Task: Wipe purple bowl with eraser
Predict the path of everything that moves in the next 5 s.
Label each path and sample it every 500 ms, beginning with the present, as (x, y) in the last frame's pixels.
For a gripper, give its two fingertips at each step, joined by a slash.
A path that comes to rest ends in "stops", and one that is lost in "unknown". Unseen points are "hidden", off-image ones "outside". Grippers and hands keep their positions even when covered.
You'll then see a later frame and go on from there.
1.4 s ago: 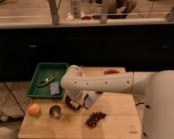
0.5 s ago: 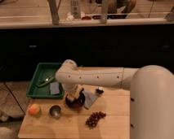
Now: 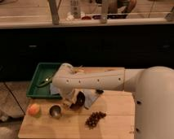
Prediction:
white eraser: (68, 104) (69, 102) (70, 100) (72, 99) (73, 100) (75, 100) (73, 101) (68, 105) (72, 104) (73, 103) (71, 105)
robot's right gripper: (70, 103)/(68, 102) (79, 104)/(77, 103) (78, 99)/(77, 98) (69, 99)/(67, 98) (73, 106)/(71, 105) (81, 104)/(79, 103) (73, 99)/(72, 98) (68, 104)/(67, 104) (77, 105)/(75, 104) (73, 100)/(71, 99) (67, 102)/(65, 101)

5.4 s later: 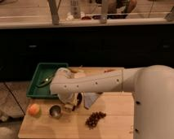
white eraser: (69, 107) (67, 104) (65, 102) (68, 104) (70, 104) (71, 101) stops
robot's right gripper: (70, 105)/(68, 105) (75, 101)/(73, 101) (68, 99)/(66, 99) (66, 103)/(63, 103) (75, 103)/(73, 103) (72, 99)/(70, 98) stops

